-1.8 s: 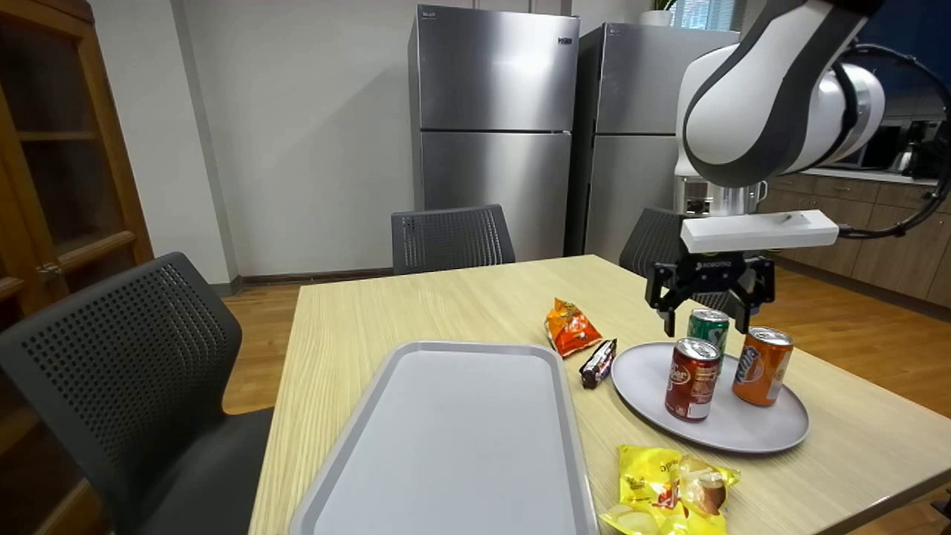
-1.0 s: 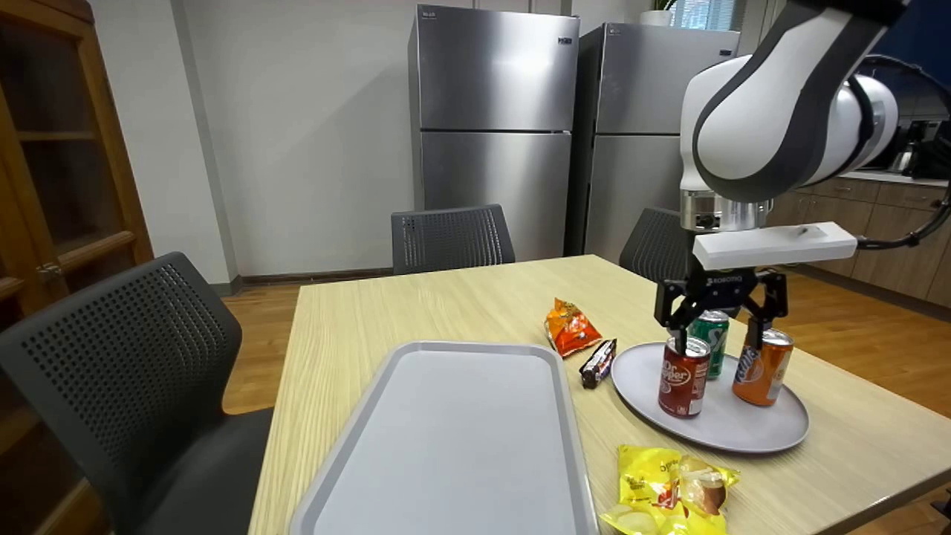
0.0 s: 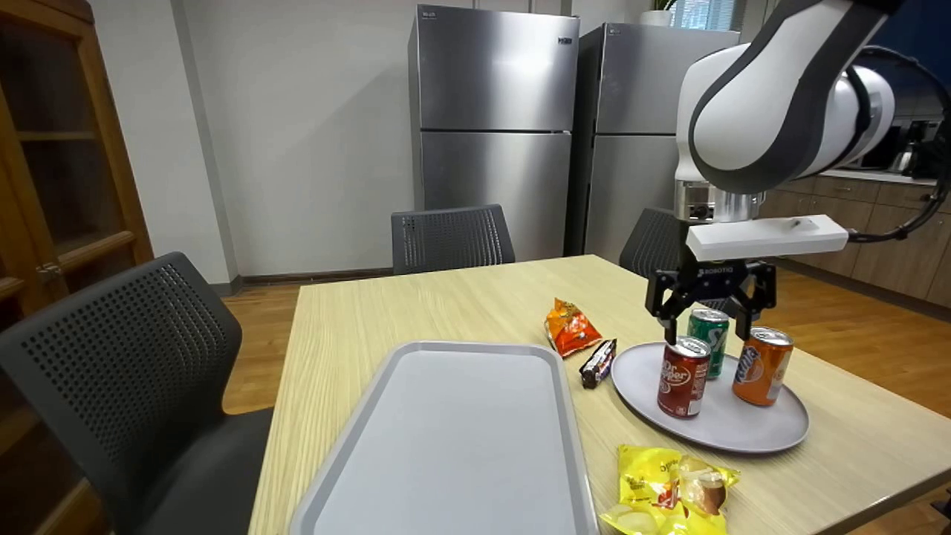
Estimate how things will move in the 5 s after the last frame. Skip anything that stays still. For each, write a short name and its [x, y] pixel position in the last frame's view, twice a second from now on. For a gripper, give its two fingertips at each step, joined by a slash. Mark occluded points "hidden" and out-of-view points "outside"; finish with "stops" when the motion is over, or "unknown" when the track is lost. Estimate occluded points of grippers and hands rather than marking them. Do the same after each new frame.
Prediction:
dark red Dr Pepper can: [684, 377] [684, 377] [684, 377] [684, 377] [684, 377] [682, 377] [669, 365] [630, 343] [574, 340] [516, 353] [465, 379]
gripper: [739, 336]/[675, 343] [723, 336]/[661, 344] [715, 342]/[655, 351] [715, 352]/[656, 361] [715, 356]/[655, 366] [703, 362]/[659, 369] [693, 354]/[654, 361] [653, 324]/[615, 331] [593, 321]/[555, 331] [534, 330]/[494, 345] [484, 351]/[442, 371]

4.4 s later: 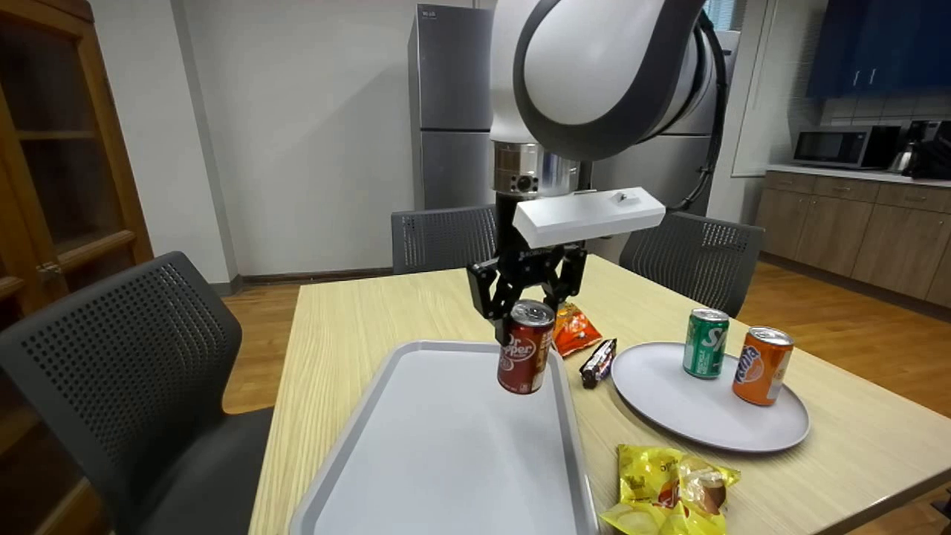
dark red Dr Pepper can: [526, 348] [475, 374] [426, 401] [392, 433] [388, 440] [387, 444] stops
gripper: [545, 328]/[505, 342] [494, 345]/[452, 364] [444, 374]/[400, 399] [413, 404]/[366, 432] [402, 412]/[356, 442] [404, 385]/[338, 425] [419, 338]/[357, 368] [466, 304]/[410, 327] [530, 286]/[476, 303] [604, 276]/[551, 288] [672, 268]/[618, 275]

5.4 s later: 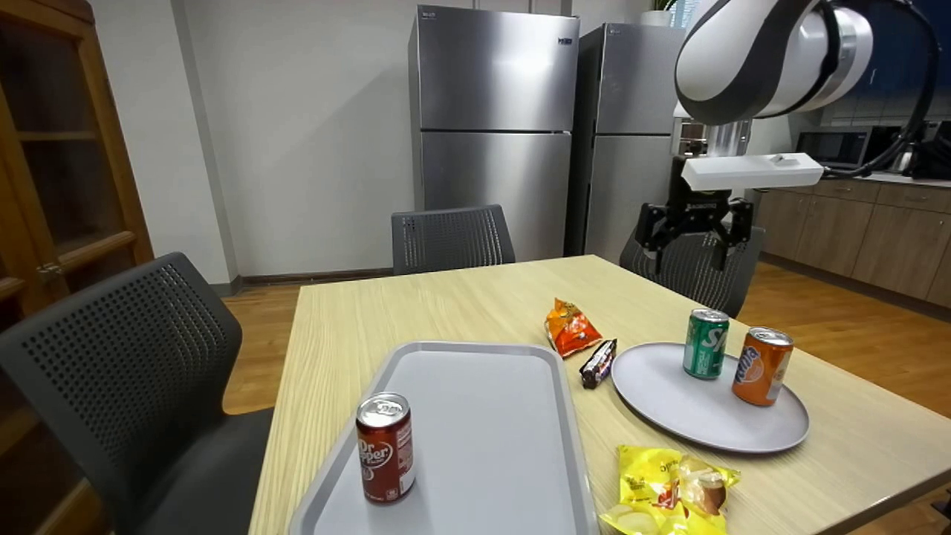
green Sprite can: [706, 343] [706, 343] [706, 343] [706, 343] [706, 343] [706, 343] [703, 343] [679, 324] [634, 305] [576, 309] [528, 324]
gripper: [714, 268]/[658, 273] [747, 283]/[689, 285] [744, 303]/[685, 303] [740, 312]/[683, 311] [738, 320]/[682, 320] [736, 327]/[681, 327] [723, 332]/[686, 332] [699, 313]/[663, 314] [653, 293]/[618, 295] [594, 294]/[558, 298] [538, 300]/[499, 306]

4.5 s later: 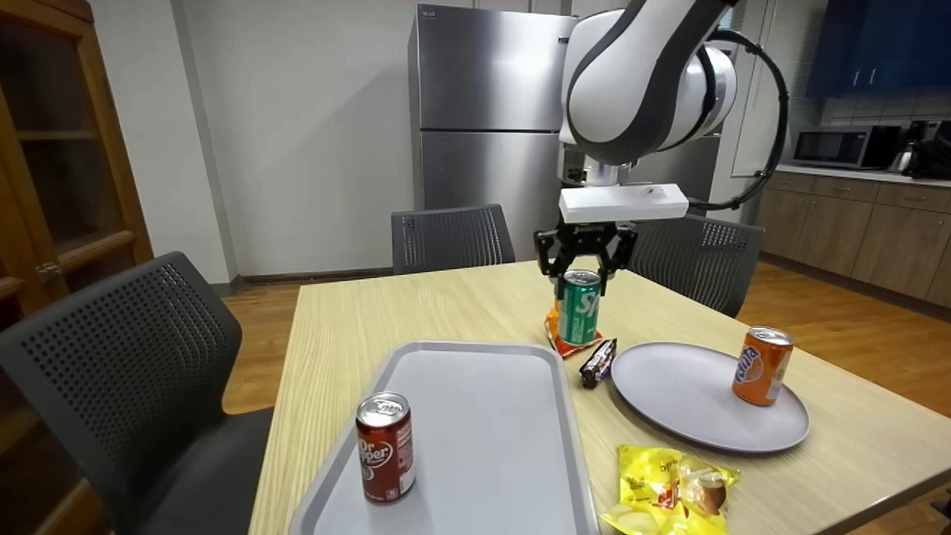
green Sprite can: [580, 308] [531, 323] [483, 338] [441, 354] [426, 369] [422, 377] stops
gripper: [598, 293]/[562, 297] [541, 299]/[503, 305] [492, 316]/[452, 325] [459, 335]/[419, 345] [445, 351]/[405, 362] [440, 355]/[399, 367] [443, 327]/[383, 341] [470, 292]/[413, 302] [526, 275]/[471, 283] [595, 267]/[540, 273] [666, 261]/[608, 265]

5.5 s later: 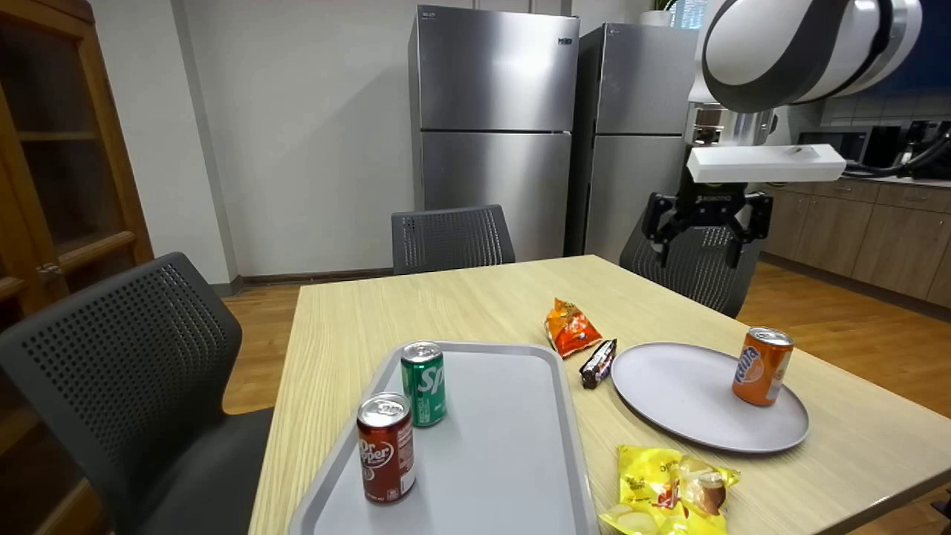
orange Fanta can: [762, 367] [762, 367] [762, 367] [762, 367] [762, 367] [758, 366] [753, 365] [730, 351] [682, 338] [622, 334] [563, 330]
gripper: [726, 265]/[663, 267] [781, 282]/[712, 282] [812, 309]/[740, 307] [817, 338]/[744, 336] [803, 347]/[733, 345] [793, 349]/[726, 347] [780, 353]/[735, 352] [760, 345]/[716, 344] [708, 316]/[667, 318] [641, 308]/[601, 312] [580, 308]/[540, 315]

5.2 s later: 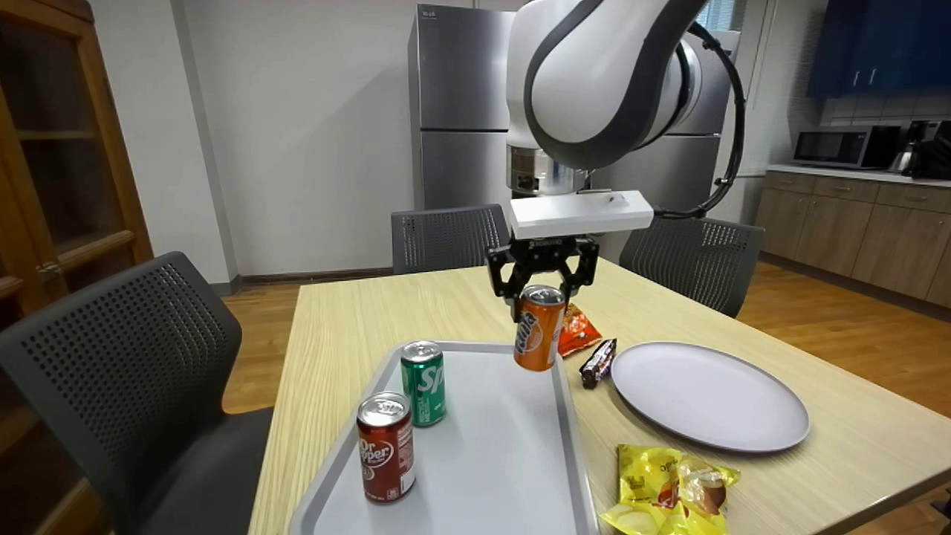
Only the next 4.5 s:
orange Fanta can: [539, 328] [516, 354] [497, 378] [499, 395] [502, 406] [505, 415] stops
gripper: [559, 312]/[518, 320] [523, 335]/[482, 346] [515, 359]/[473, 372] [517, 374]/[476, 389] [520, 382]/[478, 398] [524, 376]/[471, 395] [513, 317]/[451, 333] [533, 275]/[472, 285] [565, 258]/[505, 265] [602, 247]/[544, 253]

